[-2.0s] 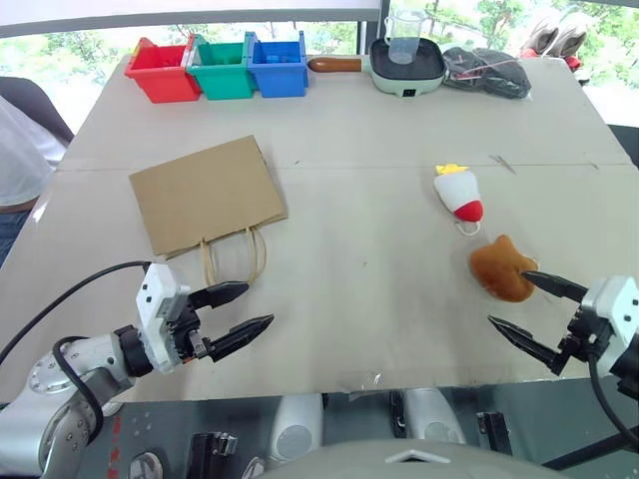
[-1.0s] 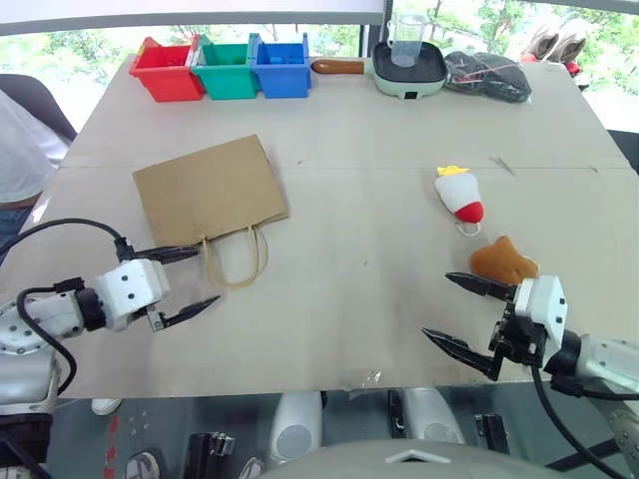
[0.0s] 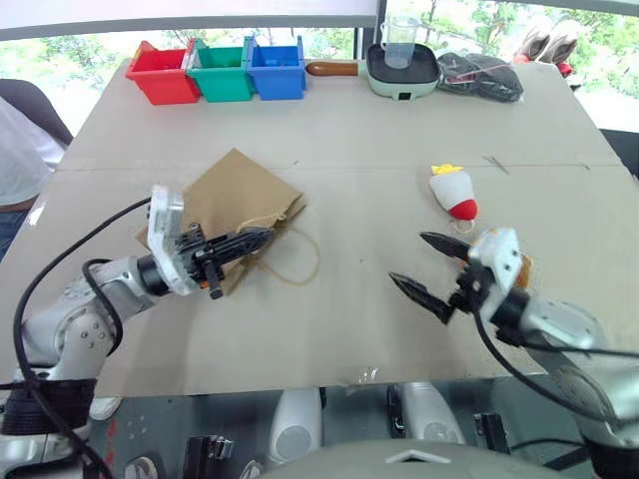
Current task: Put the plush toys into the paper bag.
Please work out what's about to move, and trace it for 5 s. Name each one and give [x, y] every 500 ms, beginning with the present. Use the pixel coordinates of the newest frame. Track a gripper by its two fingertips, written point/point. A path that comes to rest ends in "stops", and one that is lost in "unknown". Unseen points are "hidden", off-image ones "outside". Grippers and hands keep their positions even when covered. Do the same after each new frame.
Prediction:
brown paper bag: [224, 220] [281, 242] [285, 218] [290, 218] [294, 217] [294, 215] [270, 224] [300, 240] [308, 242] [288, 242] [293, 236]
brown plush toy: [497, 266] [497, 266] [488, 261] [492, 262] [493, 264] [476, 264] [363, 216] [429, 164] hidden [309, 243] hidden
left gripper: [274, 231]/[274, 234] [342, 214]/[342, 217] [318, 131]/[318, 134] [313, 157]/[314, 160] [323, 158]/[324, 161] [327, 150]/[329, 153] [344, 158]/[346, 161] [350, 159]/[352, 162] [363, 146]/[365, 149] [351, 157]/[353, 160] [333, 150]/[335, 153]
right gripper: [419, 234]/[388, 272] [298, 249]/[296, 254] [281, 238]/[279, 243] [352, 205]/[327, 230] [489, 249]/[477, 256] [475, 255]/[472, 261] [365, 204]/[360, 210] [431, 154]/[428, 160] [315, 220]/[313, 226] [302, 211]/[295, 241] [462, 166]/[433, 179]

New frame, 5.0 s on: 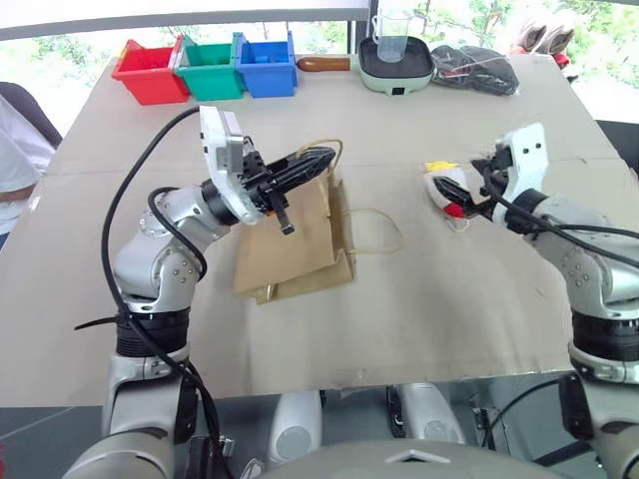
brown paper bag: [293, 236] [291, 240] [290, 245] [292, 251] [299, 253] [307, 255] [301, 254] [296, 256] [310, 234] [361, 172] [358, 179]
white plush toy with red hat: [448, 190] hidden hidden hidden hidden [347, 218] [342, 215] [337, 216] [344, 195] [373, 135] [378, 142]
left gripper: [333, 150]/[335, 153] [349, 145]/[350, 148] [364, 140]/[365, 143] [360, 136]/[361, 139] [342, 132]/[343, 135] [323, 128]/[326, 132] [314, 129]/[316, 133] [315, 129]/[317, 133] [312, 125]/[314, 129] [298, 117]/[299, 120] [287, 133]/[294, 142]
right gripper: [462, 166]/[433, 179] [403, 188]/[385, 203] [343, 211]/[338, 227] [319, 222]/[319, 236] [342, 213]/[342, 221] [365, 204]/[364, 207] [389, 204]/[388, 207] [392, 213]/[391, 216] [391, 176]/[390, 179] [417, 102]/[416, 105] [437, 135]/[433, 142]

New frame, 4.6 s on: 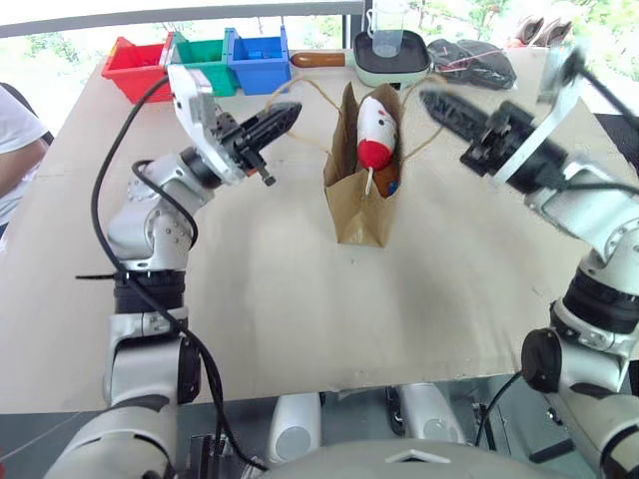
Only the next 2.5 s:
brown paper bag: [361, 171] [357, 181] [352, 192] [358, 196] [364, 201] [370, 206]
brown plush toy: [378, 178] [371, 186] [364, 195] hidden hidden hidden
white plush toy with red hat: [376, 133] [378, 145] [380, 156] [387, 165] [394, 176] [400, 187]
left gripper: [301, 103]/[302, 106] [284, 140]/[292, 152] [267, 177]/[282, 197] [294, 203]/[307, 224] [307, 209]/[314, 222] [319, 214]/[320, 219]
right gripper: [421, 92]/[419, 95] [441, 146]/[437, 154] [461, 201]/[454, 214] [442, 235]/[435, 249] [466, 239]/[450, 268] [490, 243]/[466, 287]

